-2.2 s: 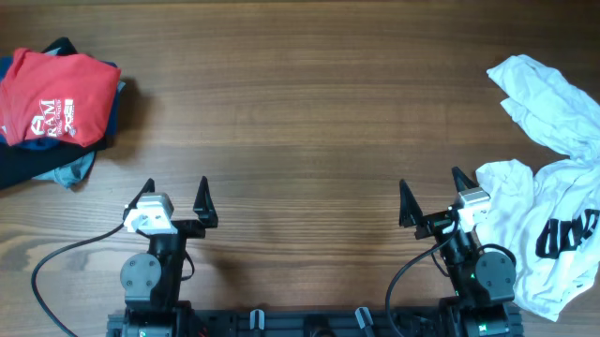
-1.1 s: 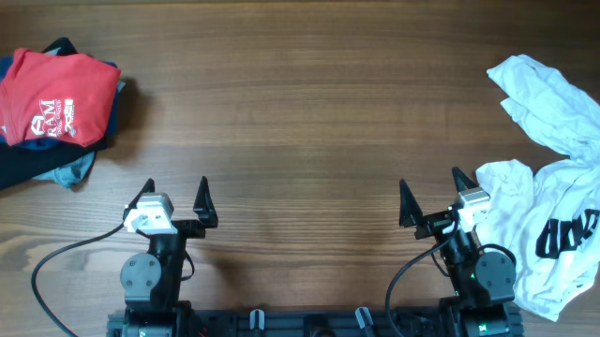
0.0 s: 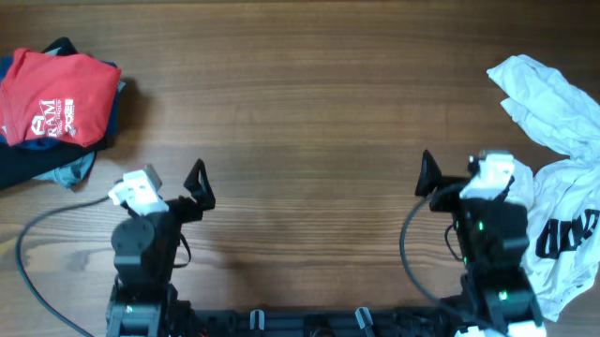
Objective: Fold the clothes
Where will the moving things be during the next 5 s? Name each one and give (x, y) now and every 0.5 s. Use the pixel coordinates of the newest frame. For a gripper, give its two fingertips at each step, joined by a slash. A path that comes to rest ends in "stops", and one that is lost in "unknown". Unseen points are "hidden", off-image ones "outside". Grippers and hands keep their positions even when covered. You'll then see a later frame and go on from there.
white Puma T-shirt: (553, 187) (553, 187) (521, 176) (475, 167) (434, 166) (434, 166) (418, 154) (323, 107) (299, 95) (298, 95) (281, 109)
robot's left gripper: (155, 173)/(199, 164) (160, 150)/(204, 136) (160, 149)/(204, 136) (159, 149)/(203, 135) (191, 132)/(234, 126) (299, 145)/(332, 141) (313, 135)/(313, 135) (158, 26)/(194, 5) (278, 167)/(314, 152) (287, 162)/(300, 155) (202, 194)/(202, 194)
robot's right gripper: (428, 153)/(478, 155) (461, 158)/(507, 176) (484, 189)/(485, 189) (317, 105)/(328, 103) (432, 103)/(472, 123) (451, 115)/(491, 138) (451, 116)/(491, 139) (450, 120)/(491, 142) (454, 119)/(496, 141) (455, 119)/(497, 141) (439, 127)/(480, 143)

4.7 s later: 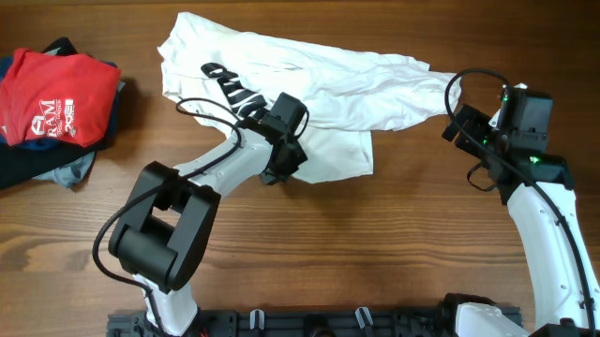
white Puma T-shirt: (298, 95) (270, 117) (269, 116) (286, 119) (289, 121) (289, 121) (294, 120) (320, 115) (346, 110) (348, 60) (346, 40)
robot's left gripper: (289, 170)/(289, 170) (173, 194)/(173, 194) (175, 193)/(175, 193) (175, 191)/(176, 191) (176, 191)/(176, 191) (176, 188)/(176, 188) (176, 188)/(176, 188) (153, 95)/(153, 95) (130, 43)/(130, 43) outside (212, 25)/(212, 25)
robot's right gripper: (455, 119)/(497, 141) (426, 117)/(460, 131) (438, 97)/(438, 98) (467, 119)/(467, 119) (449, 106)/(488, 122) (445, 139)/(475, 147) (453, 149)/(454, 149) (538, 74)/(538, 74) (598, 43)/(598, 43) outside (561, 29)/(561, 29)

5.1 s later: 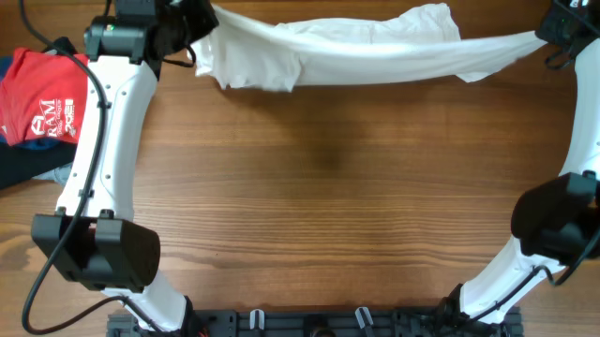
white Puma T-shirt: (347, 52) (356, 77) (341, 79) (268, 18) (332, 77) (331, 99) (329, 121) (325, 125) (321, 118) (316, 110) (322, 41)
robot's left gripper: (209, 12)/(209, 12) outside outside outside (206, 95)/(206, 95) (205, 184)/(205, 184) (184, 203)/(184, 203) (156, 168)/(156, 168) (157, 142)/(158, 142) (161, 131)/(161, 131) outside
robot's right gripper: (567, 23)/(567, 23) outside outside outside (522, 81)/(523, 81) (508, 170)/(508, 170) (501, 206)/(501, 206) (495, 170)/(495, 170) (479, 132)/(479, 132) (467, 125)/(468, 125) outside

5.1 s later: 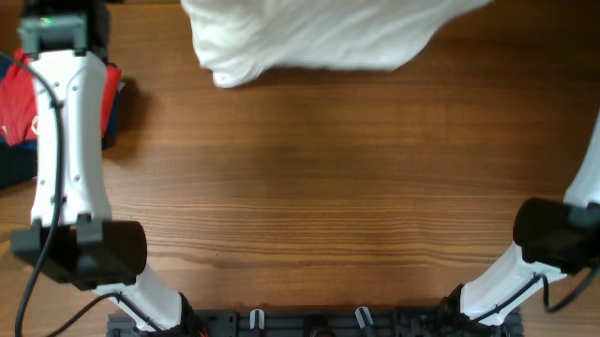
white Puma T-shirt: (323, 26) (333, 42) (342, 58) (334, 73) (326, 88) (318, 99) (312, 107) (306, 115) (312, 126) (307, 122) (304, 115)
robot's left gripper: outside (173, 55)/(173, 55) (172, 19)/(172, 19) outside (182, 71)/(182, 71) (195, 194)/(195, 194) (177, 222)/(178, 222) (174, 158)/(174, 158) (177, 171)/(178, 171) (174, 168)/(174, 168) (175, 142)/(175, 142)
robot's right gripper: outside (544, 58)/(544, 58) (545, 36)/(545, 36) outside (538, 62)/(539, 62) (491, 179)/(491, 179) (506, 206)/(506, 206) (483, 163)/(483, 164) (496, 185)/(496, 185) (508, 160)/(509, 160) (496, 134)/(497, 134)

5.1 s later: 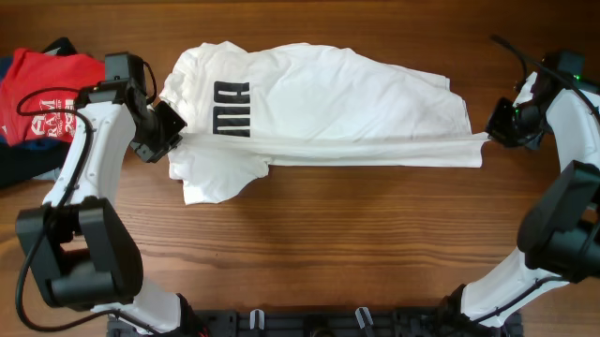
robot's left gripper: (178, 144)/(178, 143) (180, 140)/(180, 140) (179, 136)/(179, 136) (176, 164)/(198, 140) (229, 168)/(254, 158) (260, 172)/(260, 172) (238, 128)/(238, 128) (241, 116)/(242, 116) (232, 133)/(247, 128) (231, 156)/(247, 151) (230, 154)/(248, 149)
robot's right gripper: (492, 136)/(492, 136) (471, 134)/(472, 135) (470, 122)/(470, 122) (469, 118)/(469, 118) (468, 121)/(468, 121) (468, 122)/(468, 122) (468, 123)/(468, 123) (469, 119)/(469, 119) (463, 115)/(468, 118) (462, 115)/(471, 119) (448, 123)/(457, 128)

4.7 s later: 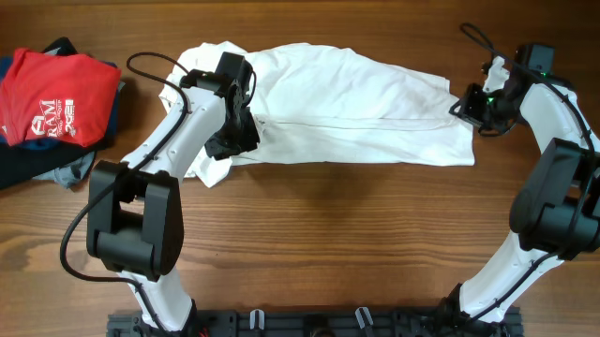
white Puma T-shirt: (307, 110) (307, 110) (307, 110) (307, 109) (307, 109) (307, 109) (307, 109) (307, 109) (303, 113) (307, 117) (311, 121)
robot's left gripper: (230, 156)/(247, 151) (232, 151)/(251, 146) (232, 145)/(253, 141) (243, 147)/(243, 147) (232, 95)/(232, 95) (178, 147)/(200, 138) (188, 189)/(207, 178) (188, 174)/(193, 172) (137, 176)/(137, 176) (118, 176)/(137, 171) (167, 187)/(178, 183)
robot's right gripper: (452, 111)/(460, 116) (444, 132)/(454, 136) (442, 141)/(451, 145) (442, 141)/(451, 145) (442, 141)/(451, 145) (442, 141)/(452, 145) (442, 141)/(452, 145) (442, 141)/(453, 145) (443, 141)/(453, 145) (446, 144)/(457, 148) (484, 183)/(494, 187)

